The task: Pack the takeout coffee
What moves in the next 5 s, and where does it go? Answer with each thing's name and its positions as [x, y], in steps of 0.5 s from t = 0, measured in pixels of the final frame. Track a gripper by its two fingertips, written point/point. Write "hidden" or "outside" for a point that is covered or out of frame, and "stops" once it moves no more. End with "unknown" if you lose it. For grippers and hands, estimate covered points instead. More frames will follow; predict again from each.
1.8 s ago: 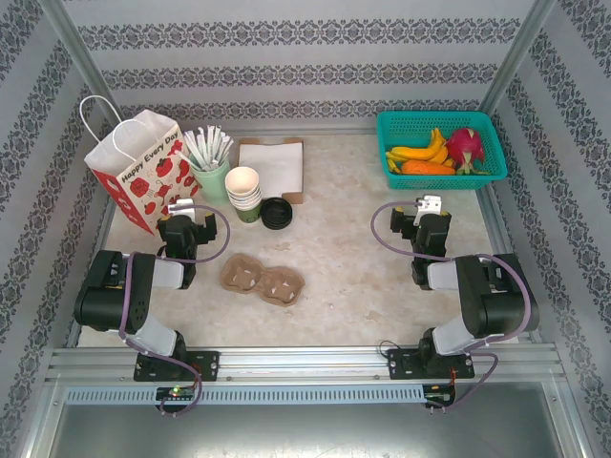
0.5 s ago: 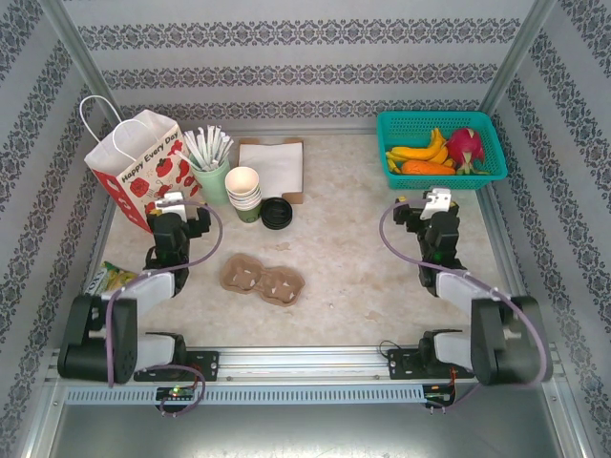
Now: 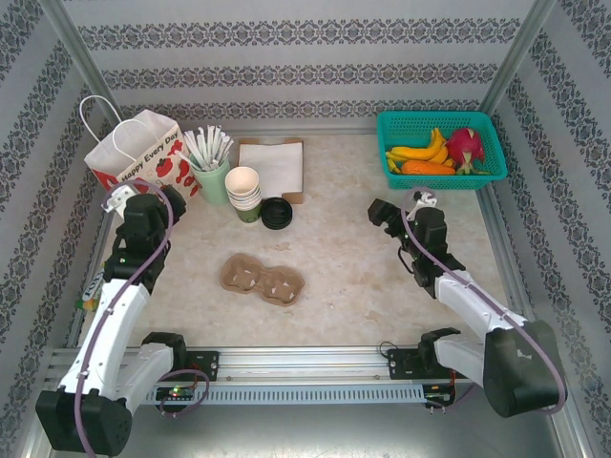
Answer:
green paper cup: [243, 187] [243, 187] [243, 187] [244, 187] [245, 187] [243, 186] [241, 180] [242, 167] [254, 162] [281, 199] [296, 232]
robot's left gripper: [138, 218]/[167, 193] [185, 221]/[214, 200] [216, 186]/[238, 179] [223, 187]/[234, 185] [228, 185]/[230, 184] [228, 184]/[228, 184] [220, 180]/[220, 180] [218, 168]/[218, 168] [230, 158]/[230, 158] [277, 208]/[277, 208] [281, 221]/[281, 221]
robot's right gripper: [377, 202]/[401, 213] [346, 212]/[372, 225] [329, 204]/[361, 207] [335, 200]/[369, 203] [337, 199]/[371, 202] [339, 200]/[373, 202] [342, 197]/[377, 200] [339, 196]/[374, 196] [352, 192]/[384, 197] [356, 200]/[384, 210] [349, 207]/[377, 217]

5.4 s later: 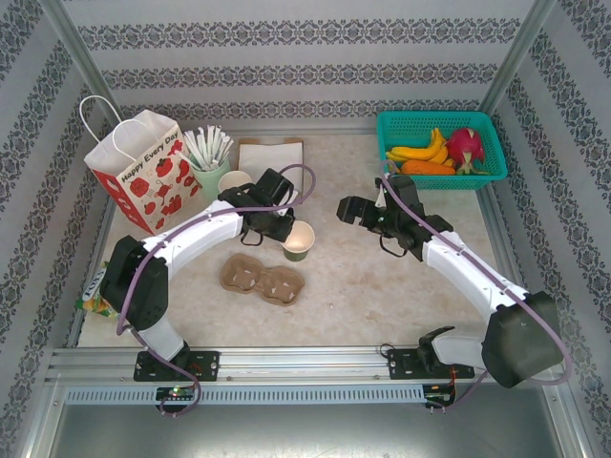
black cup lid: [277, 212] hidden [277, 212] [284, 212] [291, 213] [298, 212] [306, 209] [314, 206] [316, 199] [315, 192] [314, 184]
stack of black lids: [277, 215] hidden [277, 215] [284, 215] [291, 215] [298, 215] [304, 214] [310, 213] stops
robot's left gripper: [284, 229]/[286, 230] [275, 222]/[298, 231] [237, 197]/[273, 189] [225, 200]/[262, 192] [220, 202]/[258, 196] [227, 206]/[264, 200] [238, 210]/[274, 204] [242, 210]/[277, 203] [269, 203]/[302, 200] [290, 195]/[313, 190] [300, 196]/[312, 193]
robot's right gripper: [342, 209]/[370, 218] [331, 209]/[360, 216] [296, 201]/[315, 200] [282, 207]/[296, 205] [287, 207]/[294, 206] [314, 212]/[320, 211] [326, 209]/[330, 209] [328, 203]/[332, 203] [334, 194]/[337, 194] [332, 187]/[335, 187] [331, 185]/[335, 185]

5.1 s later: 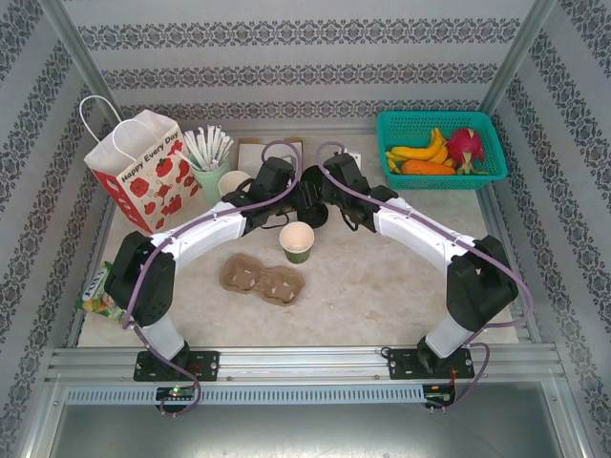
black cup lid: [314, 182] [319, 175] [324, 168] [329, 162] [332, 160] [332, 158] [333, 153] [340, 155] [351, 172] [343, 187] [334, 202]
robot's left gripper: [302, 195]/[312, 193] [309, 186]/[310, 186] [315, 172]/[316, 173] [313, 155]/[314, 156] [318, 155]/[319, 156] [319, 155]/[320, 156] [318, 152]/[320, 154] [293, 156]/[323, 179] [288, 170]/[316, 191] [300, 179]/[315, 207] [312, 189]/[316, 211]
robot's right gripper: [331, 184]/[335, 185] [332, 178]/[340, 180] [343, 154]/[359, 172] [347, 150]/[344, 175] [341, 147]/[337, 167] [335, 148]/[333, 158] [334, 142]/[333, 145] [341, 140]/[341, 142] [344, 182]/[346, 182] [340, 208]/[341, 207] [333, 222]/[333, 220]

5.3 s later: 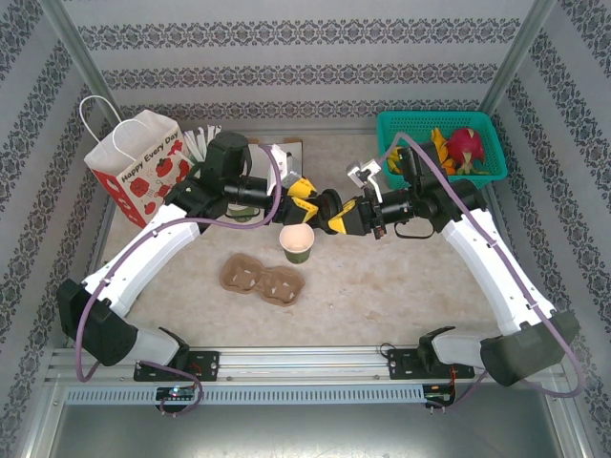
black cup lid: [328, 211] [326, 212] [323, 213] [318, 204] [313, 191] [299, 203] [292, 221] [291, 228] [293, 233] [296, 236] [297, 237]
robot's left gripper: [316, 195]/[317, 210] [317, 201]/[317, 215] [316, 203]/[316, 211] [317, 205]/[317, 205] [305, 189]/[305, 189] [285, 206]/[285, 206] [279, 223]/[279, 223] [278, 228]/[279, 228] [280, 233]/[280, 233] [283, 234]/[283, 234] [285, 236]/[285, 236]
robot's right gripper: [331, 225]/[331, 224] [327, 227]/[327, 226] [325, 229]/[324, 227] [323, 228]/[323, 227] [325, 213]/[347, 197] [347, 196]/[373, 206] [326, 203]/[347, 218] [309, 209]/[329, 225] [301, 216]/[321, 232] [297, 220]/[318, 234] [295, 220]/[315, 235]

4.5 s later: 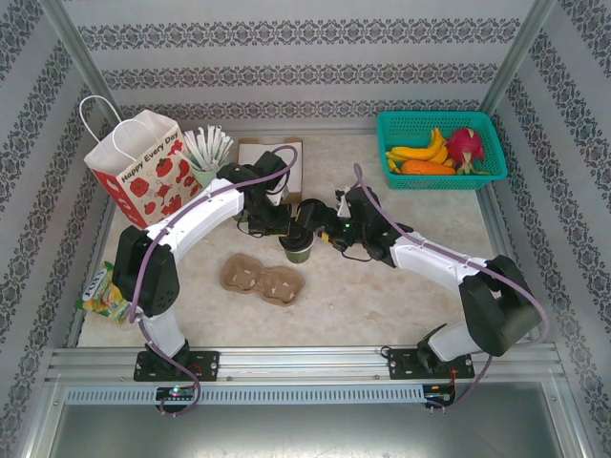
robot's right gripper: [297, 219]/[318, 234] [295, 220]/[315, 235] [315, 218]/[331, 229] [315, 233]/[325, 239] [314, 234]/[320, 237] [315, 233]/[320, 236] [317, 235]/[323, 237] [318, 236]/[325, 238] [316, 235]/[323, 238] [318, 217]/[325, 223] [307, 220]/[315, 226]

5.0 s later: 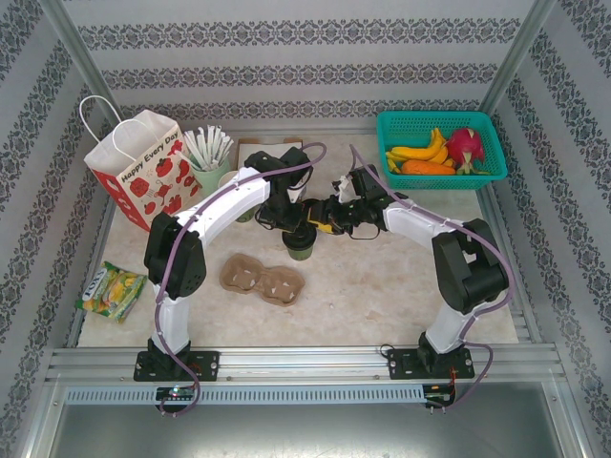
green paper cup: [299, 240] [299, 240] [299, 240] [302, 240] [304, 240] [305, 239] [305, 239] [306, 239] [307, 238] [308, 236] [309, 234]
black cup lid: [299, 235] [299, 235] [299, 235] [302, 235] [304, 235] [305, 234] [305, 233] [306, 232] [307, 231] [308, 229] [310, 226]
robot's left gripper: [288, 231]/[288, 231] [289, 232]/[289, 232] [289, 231]/[289, 231] [290, 233]/[291, 233] [292, 232]/[292, 232] [294, 231]/[294, 231] [294, 231]/[294, 231] [294, 231]/[294, 231] [296, 230]/[296, 230] [297, 228]/[297, 228] [299, 226]/[300, 226]
robot's right gripper: [307, 220]/[314, 226] [306, 221]/[313, 226] [296, 217]/[304, 223] [292, 217]/[305, 224] [325, 215]/[348, 228] [312, 248]/[334, 251] [305, 248]/[326, 248] [306, 251]/[327, 249] [305, 248]/[327, 244] [307, 242]/[328, 239] [322, 241]/[342, 239]

